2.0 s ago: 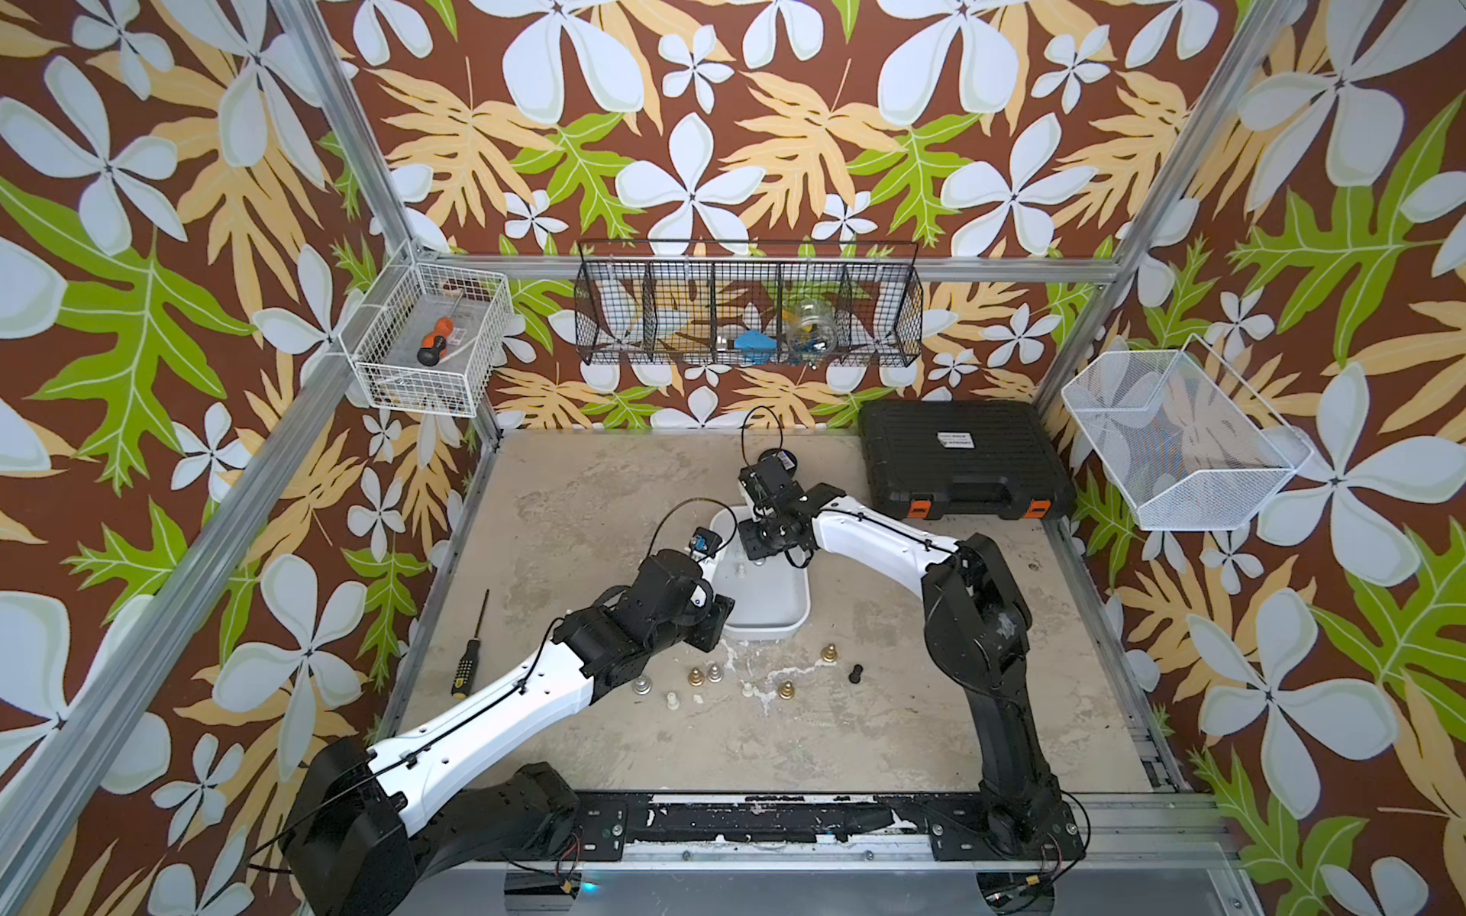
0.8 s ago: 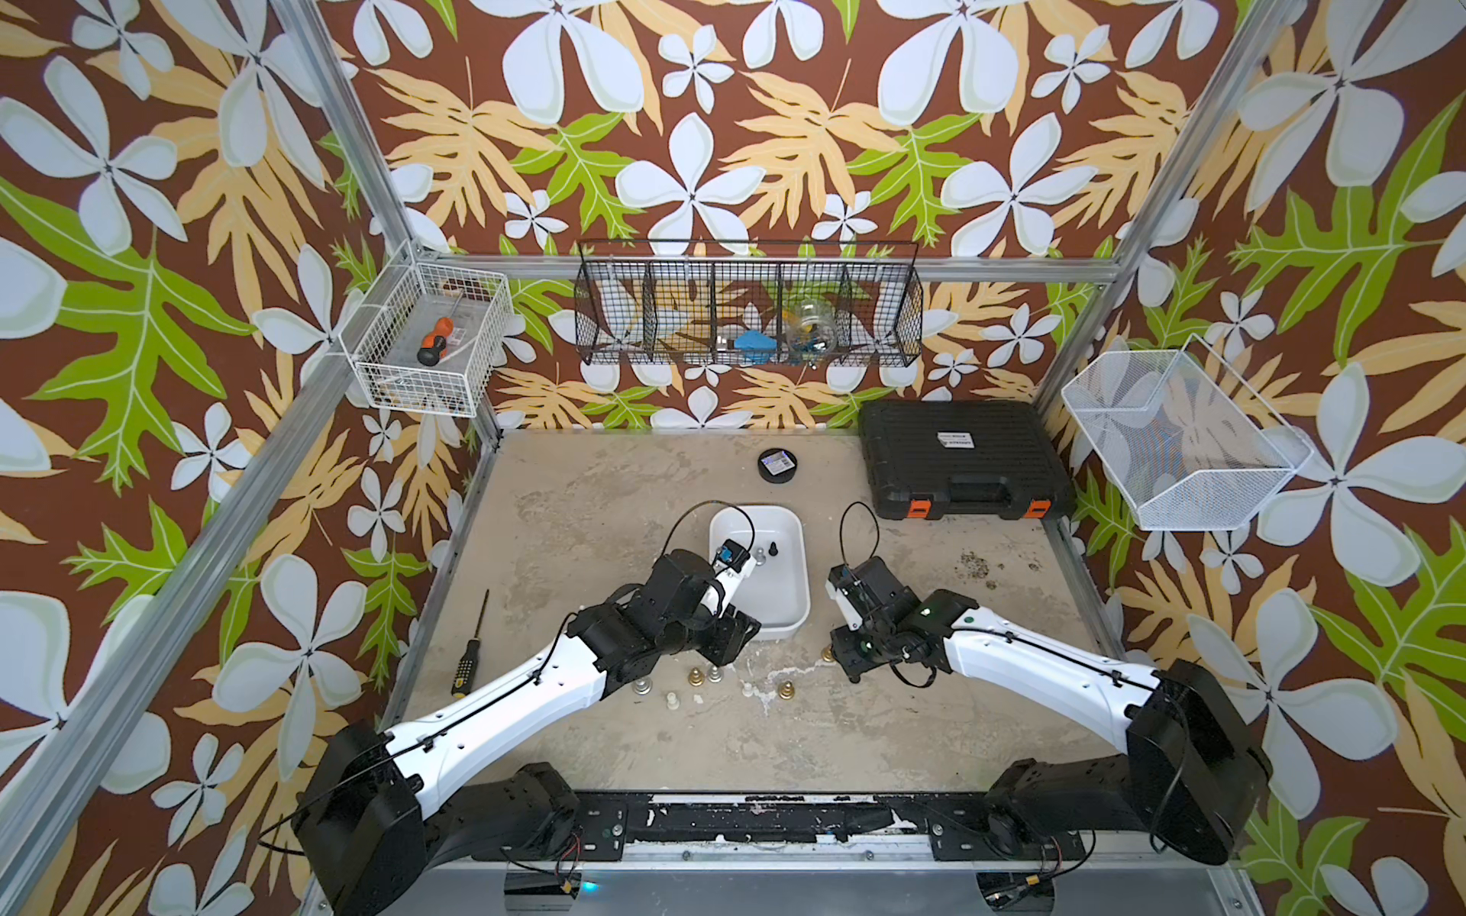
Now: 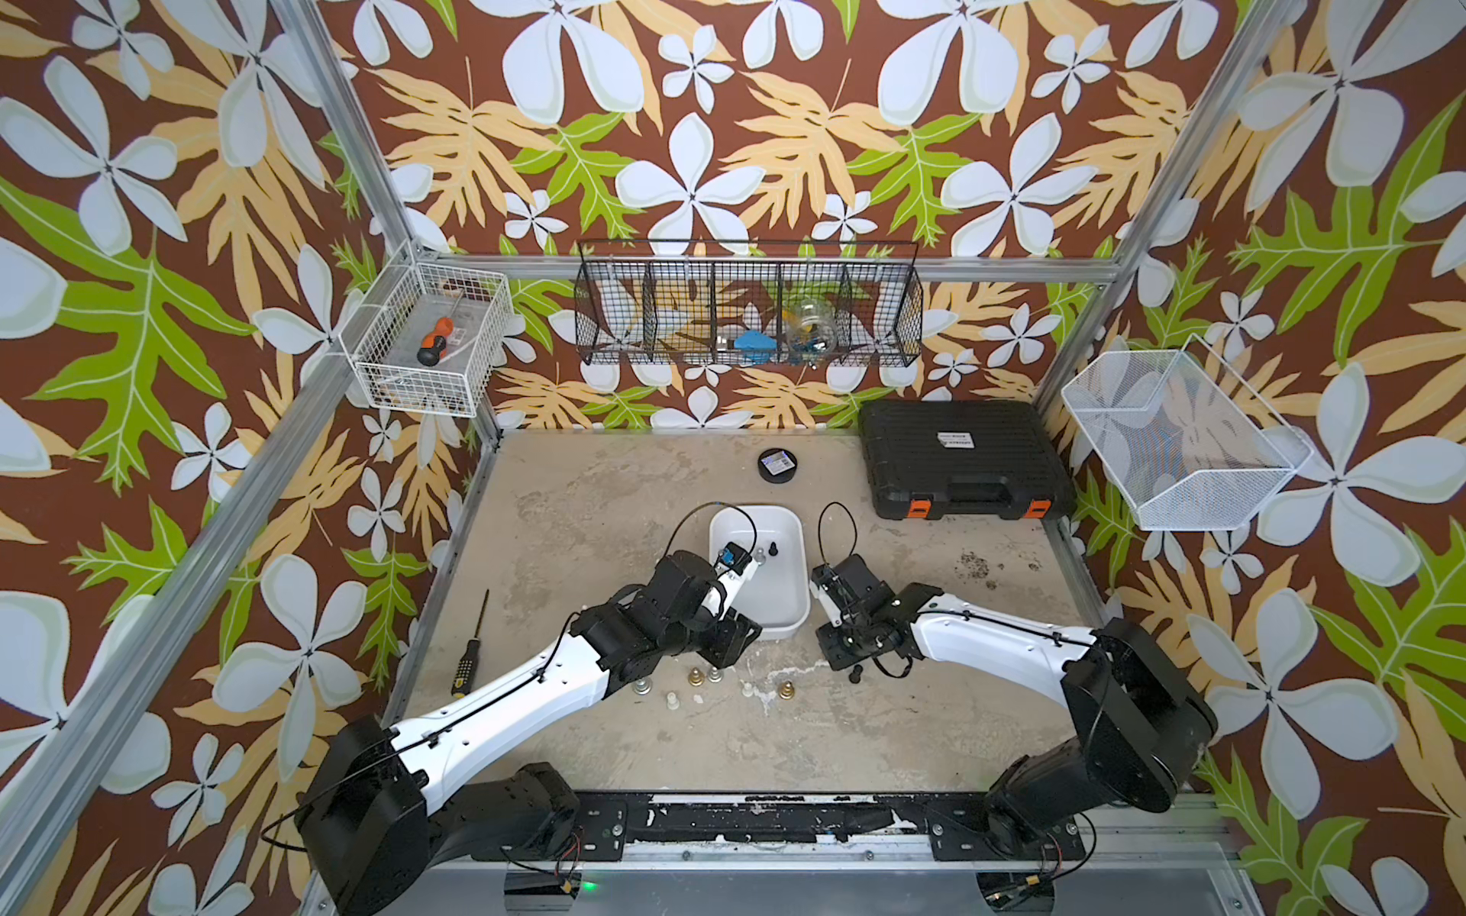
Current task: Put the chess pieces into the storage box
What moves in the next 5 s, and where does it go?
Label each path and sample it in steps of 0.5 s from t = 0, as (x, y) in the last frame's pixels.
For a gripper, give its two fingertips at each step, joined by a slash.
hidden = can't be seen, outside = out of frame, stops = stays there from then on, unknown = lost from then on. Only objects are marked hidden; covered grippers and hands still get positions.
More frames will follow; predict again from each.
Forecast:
gold chess piece: (829, 653) (832, 648) hidden hidden hidden hidden hidden (770, 570) stops
robot's left gripper: (737, 615)/(760, 632) (728, 605)/(753, 621) (698, 582)/(726, 593) (697, 583)/(726, 594) (699, 585)/(727, 596) (699, 586)/(728, 597) (699, 587)/(728, 598) (696, 583)/(725, 594) (671, 598)/(699, 598) (675, 680)/(700, 678) (659, 705)/(684, 703)
robot's right gripper: (826, 649)/(838, 644) (830, 627)/(837, 624) (786, 568)/(793, 566) (766, 569)/(773, 566) (770, 572)/(777, 569) (768, 565)/(775, 563) (766, 567)/(776, 563) (758, 550)/(777, 544) (787, 607)/(808, 593) (769, 670)/(782, 643) (771, 660)/(786, 630)

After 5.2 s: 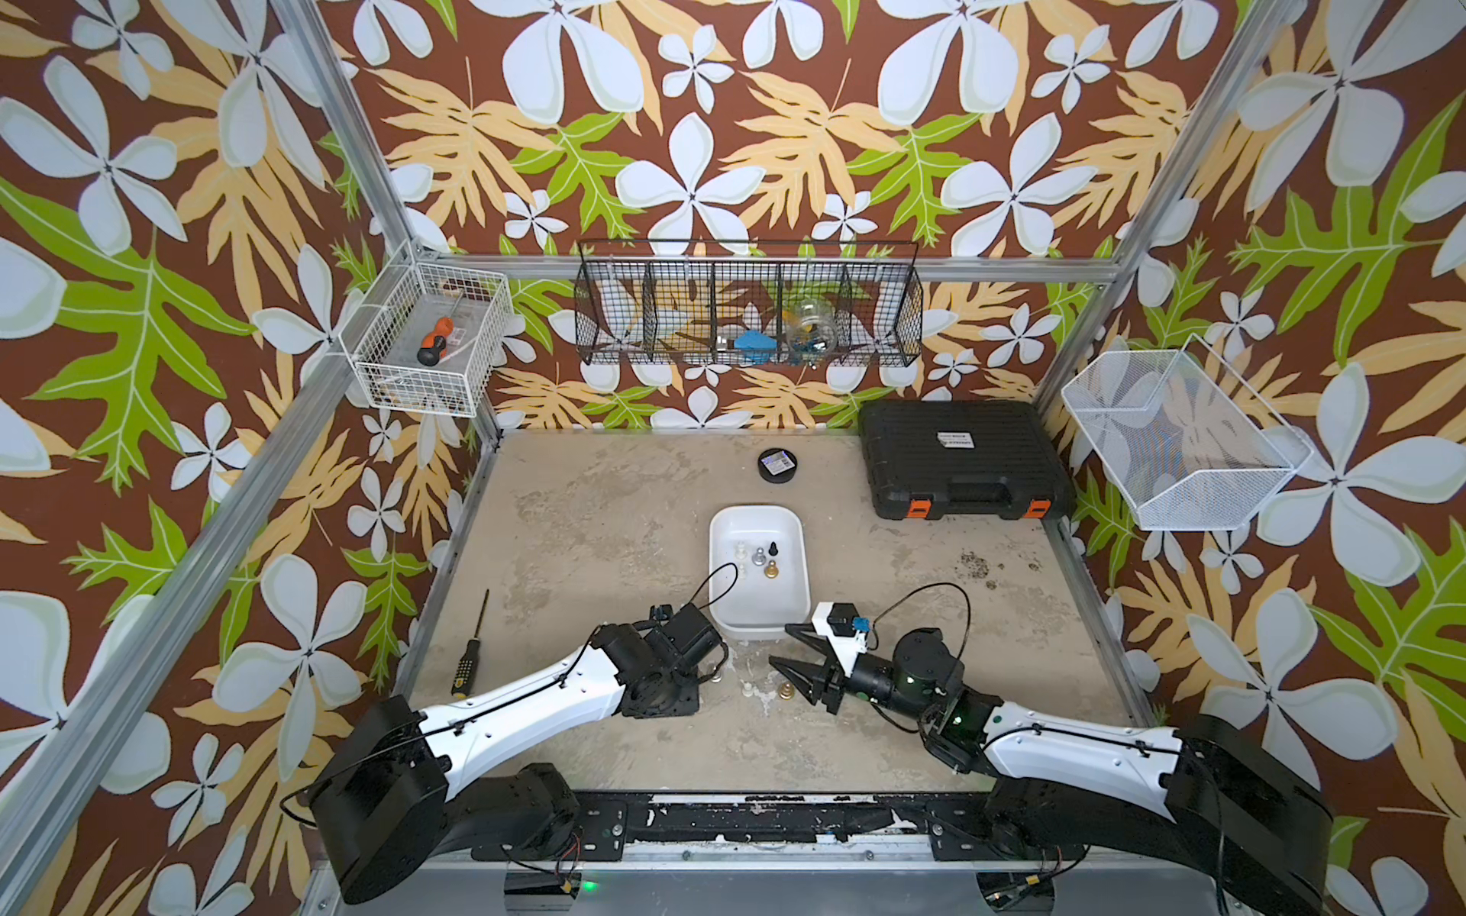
robot's left gripper: (660, 700)/(685, 698) (665, 697)/(682, 697) (663, 701)/(681, 701) (672, 697)/(678, 697) (691, 650)/(697, 650) (740, 602)/(746, 603) (766, 573)/(772, 574) (763, 588)/(769, 589) (769, 584)/(774, 585) (765, 578)/(782, 582) (738, 554)/(761, 557)
robot's right gripper: (770, 660)/(785, 630) (765, 660)/(780, 630) (766, 659)/(781, 629) (766, 660)/(781, 630) (794, 627)/(816, 603) (865, 584)/(893, 580) (863, 590)/(890, 584) (857, 594)/(883, 587) (854, 594)/(880, 586) (855, 593)/(881, 585) (844, 603)/(867, 591)

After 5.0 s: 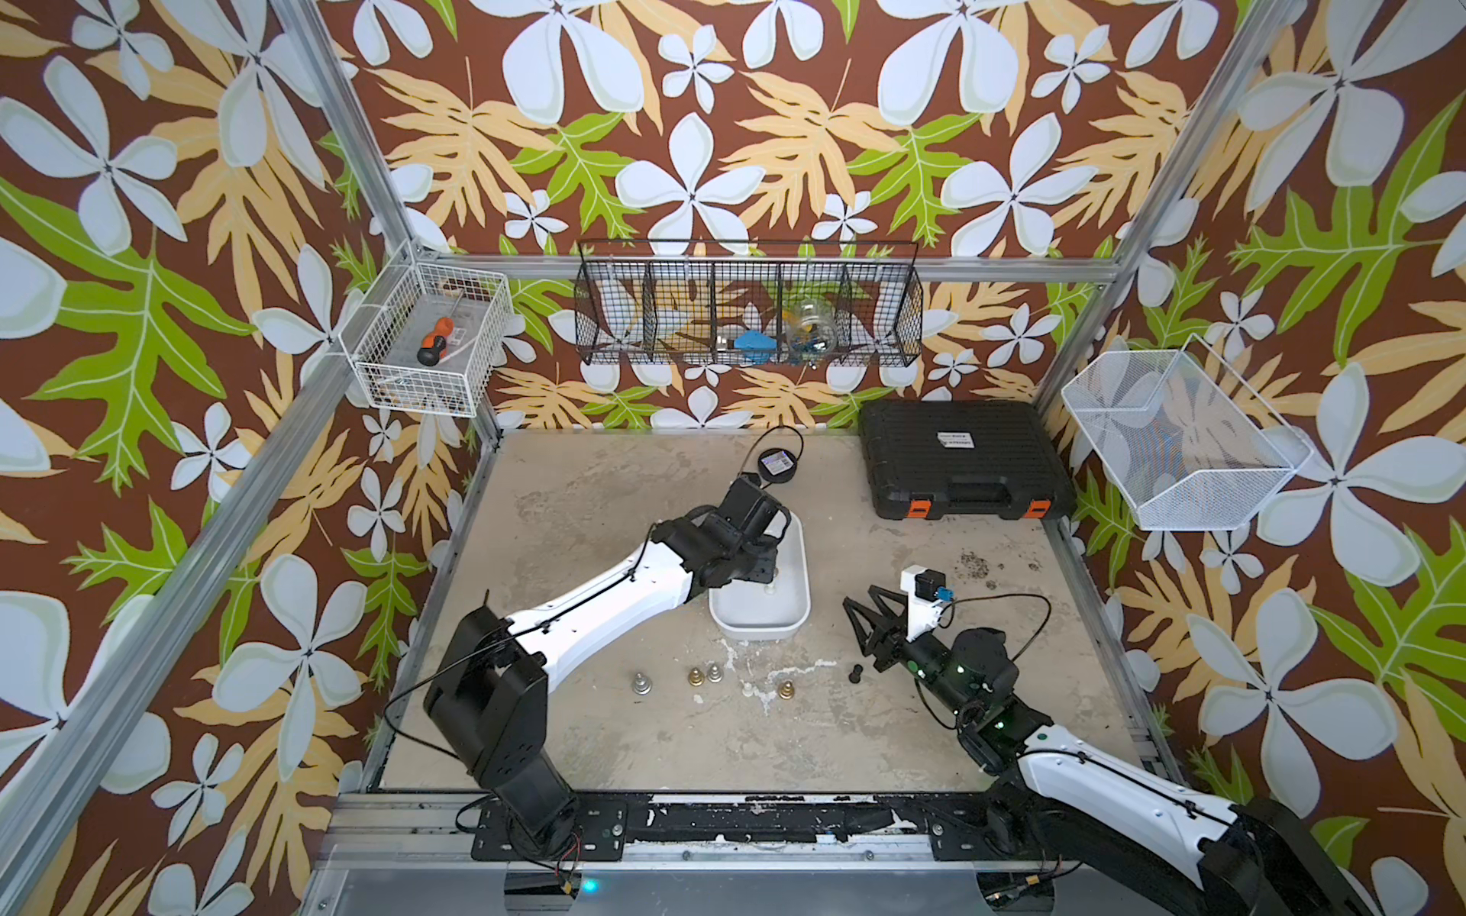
robot's left gripper: (744, 553)/(767, 556) (677, 623)/(700, 622) (680, 654)/(701, 653) (684, 668)/(700, 669) (686, 671)/(700, 672) (688, 673)/(696, 673) (697, 634)/(704, 635) (732, 584)/(739, 586) (747, 575)/(753, 577) (745, 587)/(751, 588) (738, 592)/(745, 593)
robot's right gripper: (845, 602)/(869, 590) (804, 634)/(822, 610) (787, 650)/(802, 620) (785, 651)/(801, 621) (783, 654)/(799, 624) (783, 654)/(799, 623) (782, 655)/(797, 624) (819, 617)/(846, 596) stops

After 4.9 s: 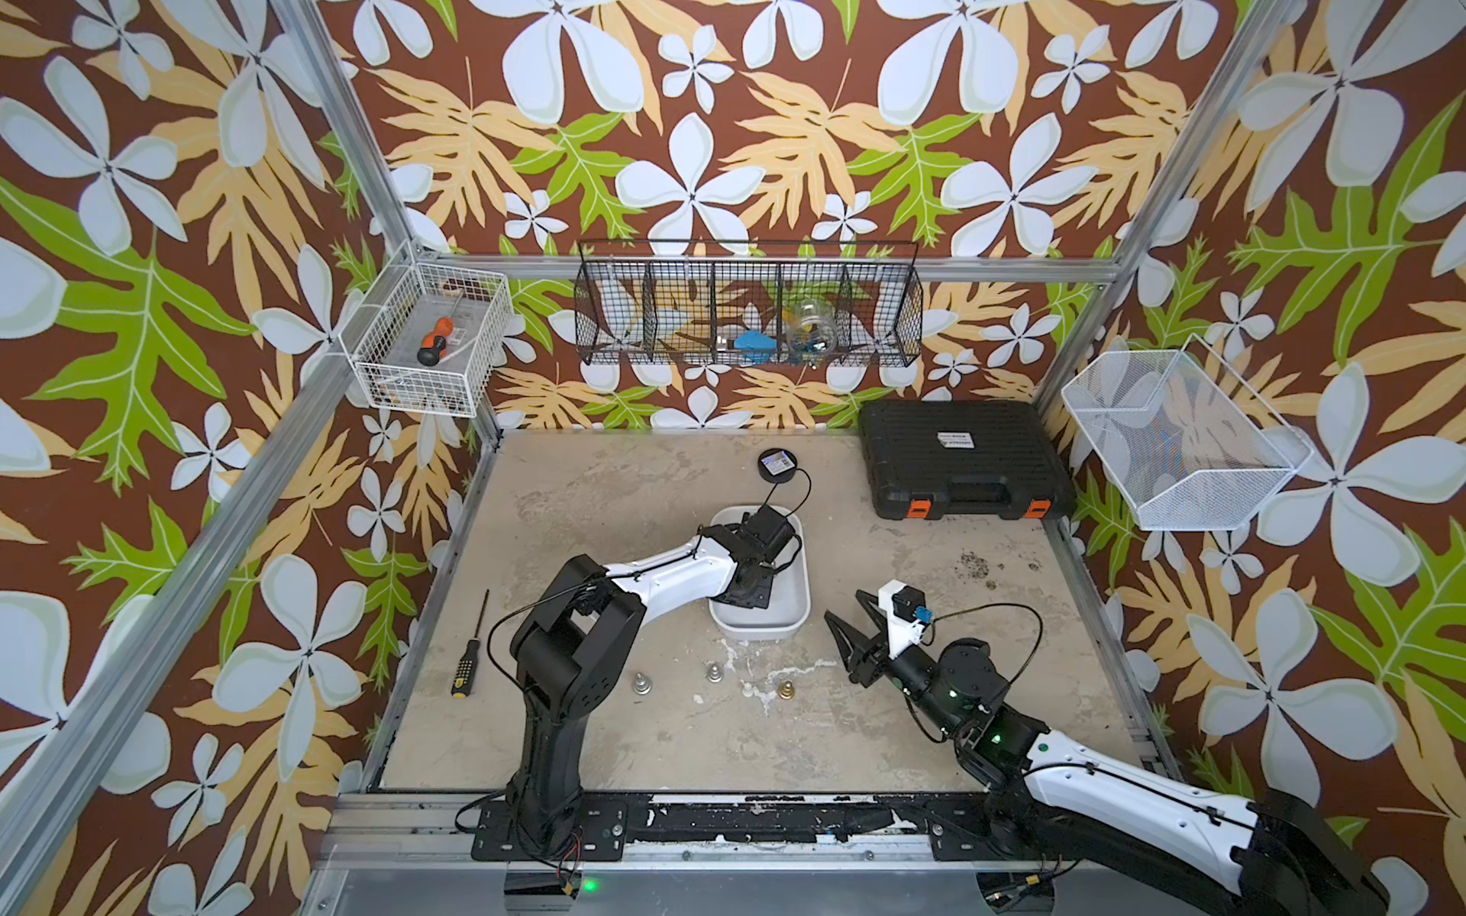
robot's left gripper: (739, 592)/(745, 593) (736, 590)/(748, 592) (737, 566)/(758, 569) (681, 578)/(704, 577) (623, 640)/(647, 634) (625, 674)/(646, 668) (635, 672)/(647, 669) (636, 675)/(646, 673) (638, 673)/(646, 671) (676, 573)/(684, 572) (756, 537)/(763, 538)
robot's right gripper: (826, 614)/(855, 594) (826, 614)/(856, 594) (826, 614)/(855, 594) (798, 639)/(820, 611) (749, 687)/(762, 650) (733, 703)/(743, 663) (736, 695)/(747, 655) (741, 691)/(754, 651) (754, 685)/(770, 646) (813, 618)/(843, 598) (824, 613)/(855, 594)

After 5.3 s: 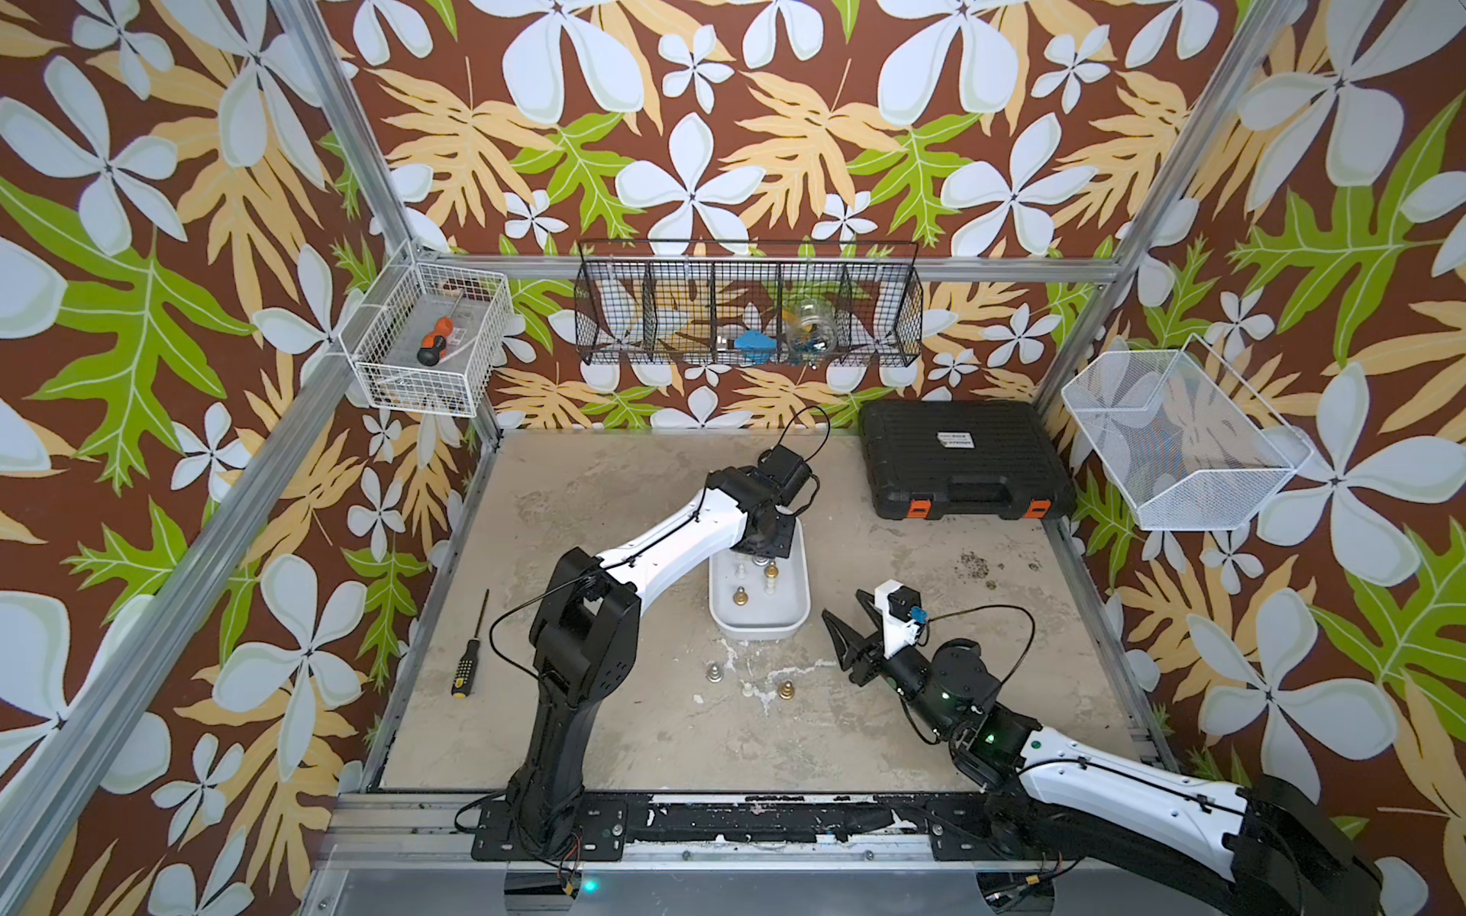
robot's left gripper: (762, 544)/(770, 545) (760, 514)/(767, 515) (755, 514)/(762, 515) (755, 522)/(762, 523) (756, 526)/(763, 527) (756, 525)/(765, 527) (754, 514)/(771, 517) (707, 509)/(742, 512) (636, 578)/(671, 587) stops
robot's right gripper: (824, 613)/(856, 594) (825, 613)/(857, 593) (828, 613)/(859, 593) (829, 613)/(861, 593) (830, 613)/(862, 593) (832, 613)/(863, 594) (830, 615)/(862, 594) (775, 589)/(799, 568) (714, 672)/(728, 646) (705, 676)/(719, 652) (707, 673)/(719, 654)

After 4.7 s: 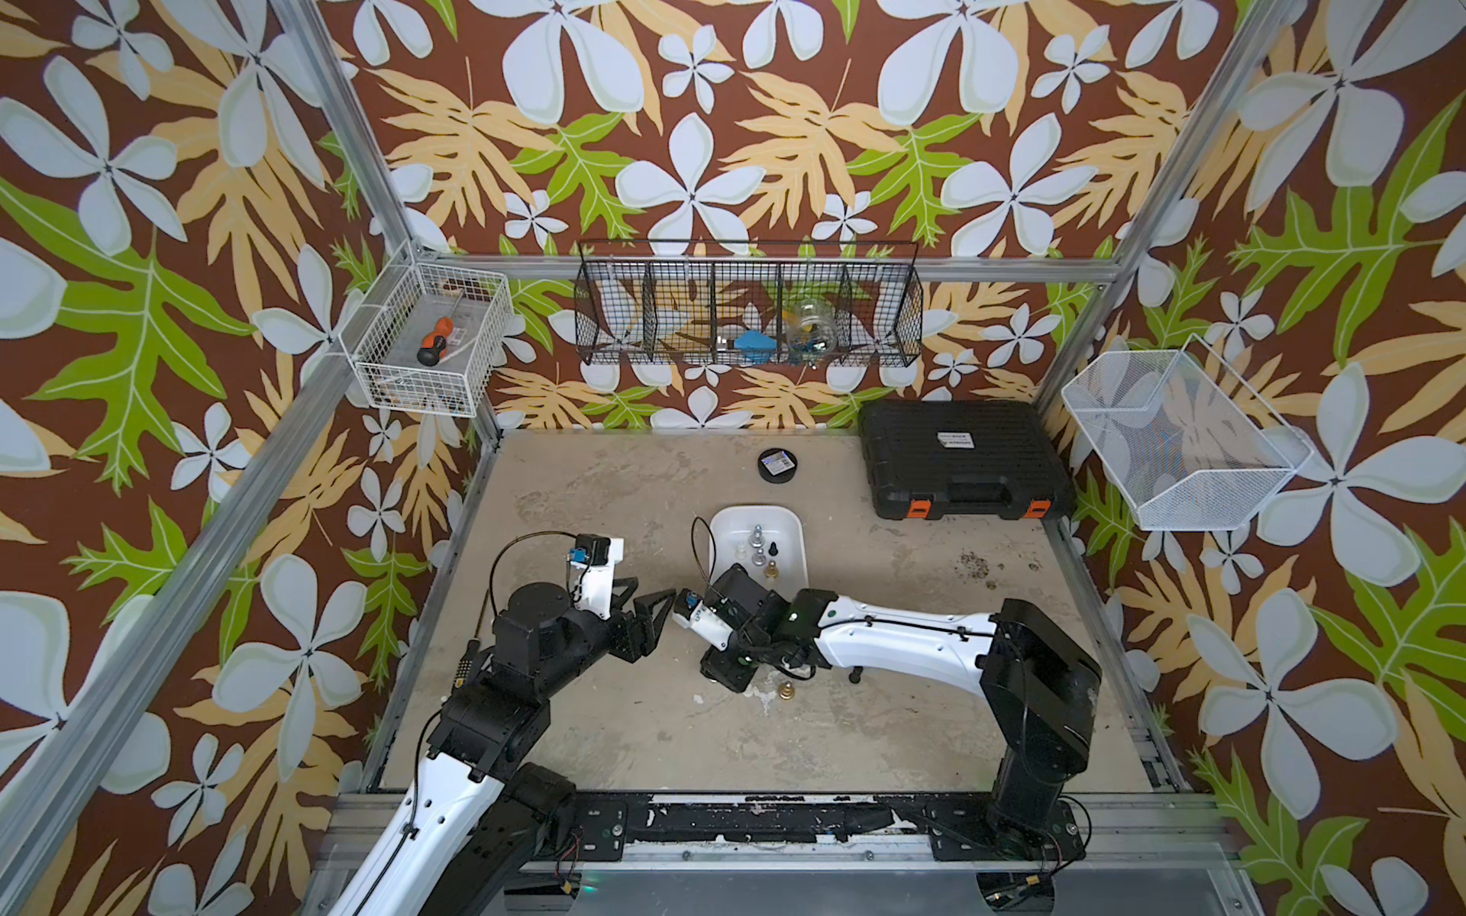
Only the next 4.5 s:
robot's right gripper: (705, 673)/(719, 651) (708, 675)/(719, 658) (712, 678)/(720, 665) (711, 677)/(717, 668) (708, 669)/(712, 662) (740, 574)/(745, 570) (752, 560)/(758, 556) (753, 566)/(759, 562) (752, 581)/(758, 577) (760, 595)/(766, 591)

